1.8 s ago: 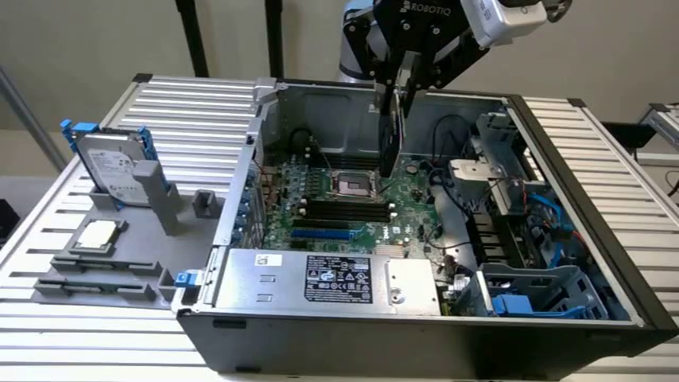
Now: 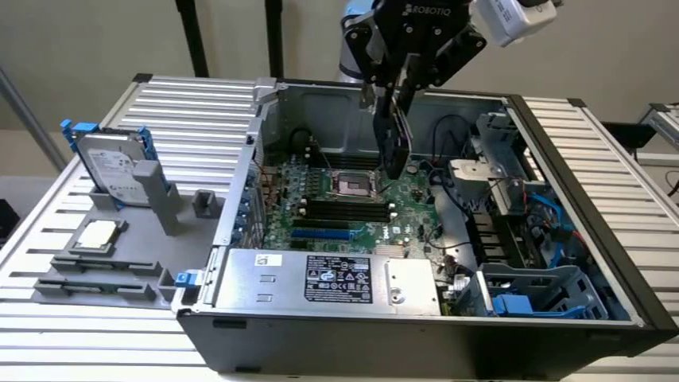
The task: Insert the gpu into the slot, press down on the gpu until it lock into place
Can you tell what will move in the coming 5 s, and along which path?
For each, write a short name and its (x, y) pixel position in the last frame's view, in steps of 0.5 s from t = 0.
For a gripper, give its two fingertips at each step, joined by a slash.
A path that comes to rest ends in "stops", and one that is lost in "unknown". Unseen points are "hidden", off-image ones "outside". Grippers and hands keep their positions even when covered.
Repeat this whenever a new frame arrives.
graphics card with black cooler: (387, 125) (386, 124) (385, 124) (384, 123) (383, 120) (381, 118) (379, 115) stops
gripper: (396, 111)/(382, 111) (395, 112)/(381, 112) (394, 112)/(380, 113) (393, 113)/(380, 115) (391, 113)/(379, 116) (390, 113)/(379, 116) (388, 110)/(378, 114) (386, 105)/(376, 110) (385, 102)/(375, 108) (387, 102)/(379, 109) (392, 104)/(384, 111)

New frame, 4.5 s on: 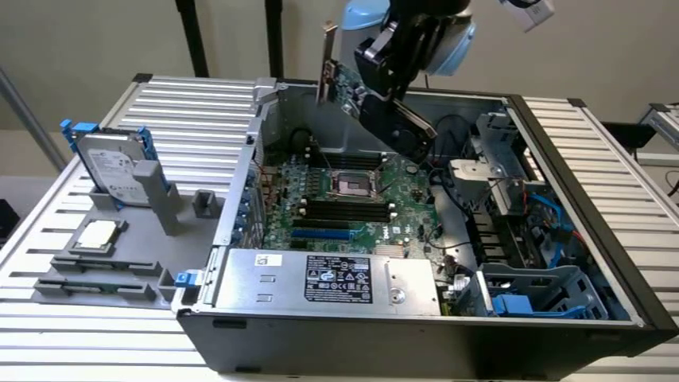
graphics card with black cooler: (377, 108) (379, 111) (379, 113) (377, 115) (373, 118) (371, 121) (368, 125) (365, 129) (362, 133) (357, 140) (351, 148)
gripper: (387, 102)/(379, 109) (392, 104)/(384, 111) (390, 105)/(383, 113) (387, 107)/(382, 115) (384, 109)/(380, 117) (382, 111)/(379, 120) (380, 114)/(378, 123) (377, 117)/(377, 126) (375, 121)/(376, 130) (369, 128)/(370, 137) (363, 135)/(364, 145)

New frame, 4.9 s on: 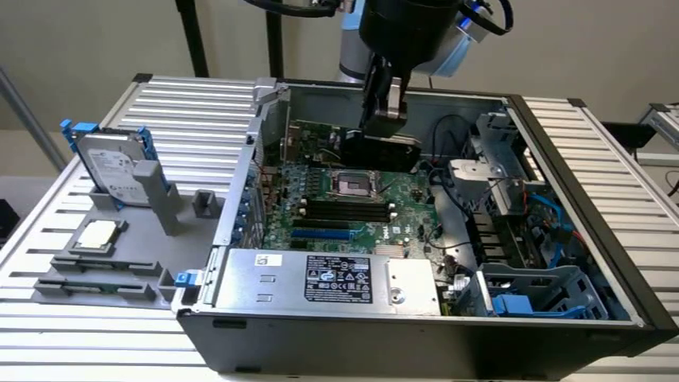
graphics card with black cooler: (352, 146) (347, 154) (342, 161) (339, 167) (336, 173) (333, 180) (330, 186) (328, 191) (327, 195) (325, 198) (324, 202)
gripper: (365, 134)/(365, 143) (358, 141)/(359, 151) (354, 150)/(354, 159) (352, 159)/(352, 169) (348, 165)/(348, 175) (343, 170)/(343, 180) (340, 175)/(340, 185) (339, 180)/(339, 190) (337, 185)/(337, 195) (336, 189)/(336, 199) (334, 193)/(334, 202)

